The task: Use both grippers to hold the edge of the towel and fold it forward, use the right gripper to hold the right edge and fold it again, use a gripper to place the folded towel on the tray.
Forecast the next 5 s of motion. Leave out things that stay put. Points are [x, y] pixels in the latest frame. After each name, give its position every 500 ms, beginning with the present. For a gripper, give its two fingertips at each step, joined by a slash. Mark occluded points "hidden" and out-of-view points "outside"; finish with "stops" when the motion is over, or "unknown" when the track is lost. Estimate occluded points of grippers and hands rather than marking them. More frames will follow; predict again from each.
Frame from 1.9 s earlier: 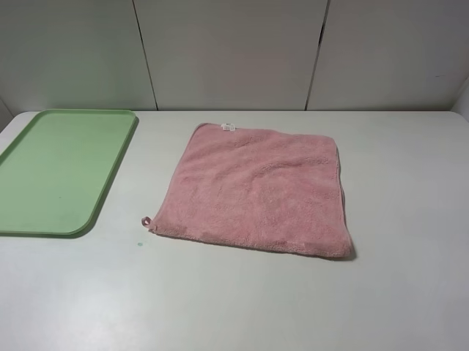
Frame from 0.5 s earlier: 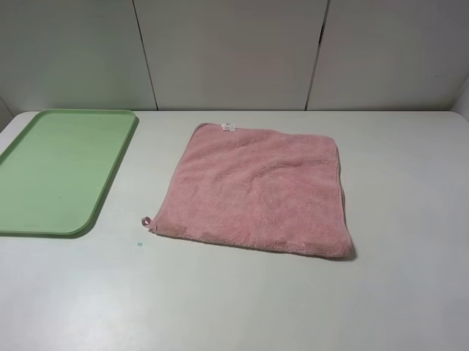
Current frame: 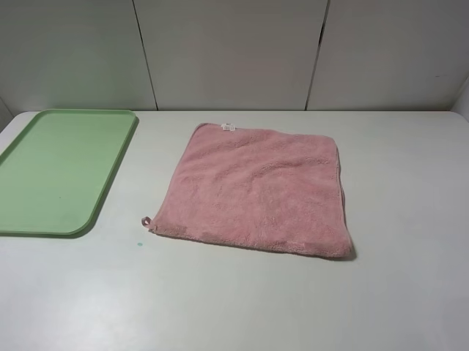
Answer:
left gripper: outside outside outside outside outside outside [19, 177]/[18, 266] [50, 165]/[39, 252] [76, 160]/[64, 239] [100, 160]/[85, 233] [126, 166]/[104, 235]
right gripper: outside outside outside outside outside outside [456, 162]/[421, 217] [427, 168]/[404, 227] [408, 168]/[390, 224] [390, 173]/[377, 225] [383, 174]/[370, 225]

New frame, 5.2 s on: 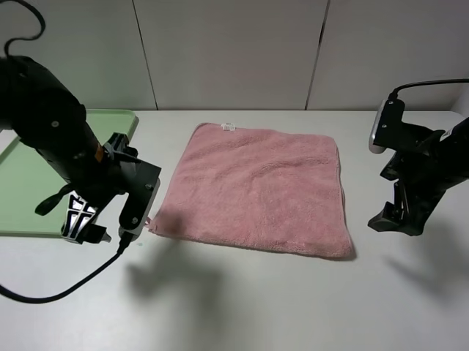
left gripper: [135, 171]/[111, 239] [165, 190]/[137, 254] [176, 193]/[148, 254] [182, 195]/[155, 254] stops
right gripper: [380, 175]/[368, 224] [379, 176]/[366, 226] [379, 176]/[366, 225] [378, 176]/[366, 226] [369, 180]/[360, 230] [354, 184]/[349, 235] [328, 199]/[325, 252] [328, 207]/[324, 257] [327, 210]/[323, 260] [326, 214]/[323, 262] [326, 216]/[321, 265]

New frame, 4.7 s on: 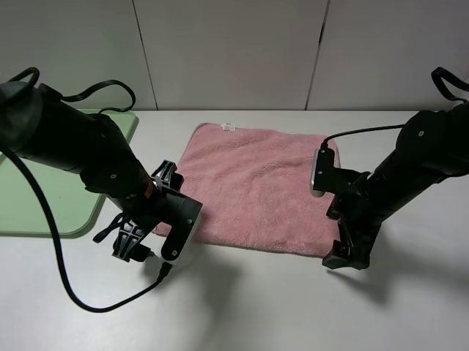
pink towel: [255, 189] [255, 189] [255, 189] [255, 189] [255, 189] [256, 189] [258, 188] [261, 186] [264, 181] stops
left gripper: [182, 195]/[155, 254] [182, 196]/[155, 254] [181, 202]/[158, 249] [178, 212]/[164, 241] [175, 222]/[169, 233] [174, 225]/[171, 230] [174, 225]/[171, 230] [174, 207]/[171, 212] [169, 192]/[166, 198] [167, 188]/[164, 195] [164, 187]/[161, 193]
right gripper: [326, 215]/[322, 263] [326, 217]/[321, 266] [325, 221]/[320, 264] [325, 225]/[321, 259] [325, 230]/[321, 254] [327, 233]/[323, 243] [330, 231]/[328, 236] [332, 234]/[330, 239] [335, 218]/[332, 223] [342, 201]/[340, 207] [352, 191]/[349, 197]

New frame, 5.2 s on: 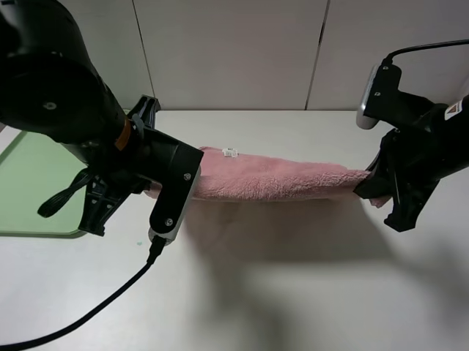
pink towel: [267, 181] [268, 185] [268, 186] [261, 199] [258, 200] [263, 199] stops
left gripper: [160, 184]/[157, 190] [155, 187]/[153, 194] [154, 178]/[151, 185] [167, 182]/[164, 188] [176, 164]/[173, 170] [186, 164]/[183, 169] [195, 163]/[192, 168] [199, 160]/[195, 167] [203, 144]/[189, 172] [203, 137]/[187, 175] [202, 136]/[188, 175]
right gripper: [357, 185]/[353, 191] [363, 186]/[360, 192] [363, 181]/[360, 187] [351, 192]/[348, 198] [340, 198]/[337, 204] [339, 184]/[337, 189] [338, 173]/[336, 178] [338, 170]/[335, 175] [338, 150]/[323, 163] [338, 143]/[317, 159] [338, 144]/[317, 161]

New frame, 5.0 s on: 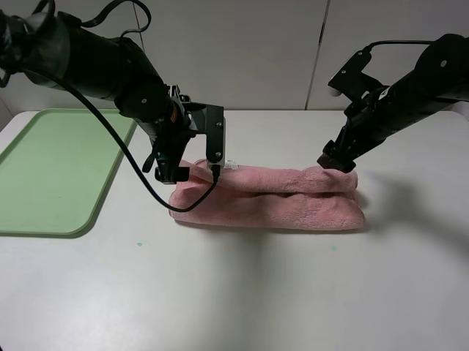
left gripper: [202, 136]/[188, 175] [199, 133]/[190, 173] [179, 121]/[184, 158] [144, 97]/[158, 128] outside outside outside outside outside outside outside

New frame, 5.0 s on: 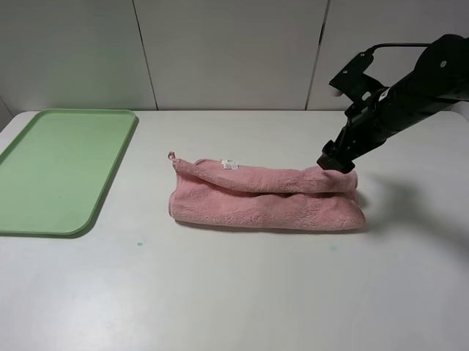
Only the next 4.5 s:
right gripper: [337, 145]/[317, 162] [336, 148]/[319, 169] [305, 160]/[293, 184] [289, 165]/[279, 190] [288, 163]/[279, 189] [292, 118]/[279, 139] [317, 119]/[298, 133] [350, 148]/[318, 154] [376, 193]/[325, 194] [364, 206]/[316, 208]

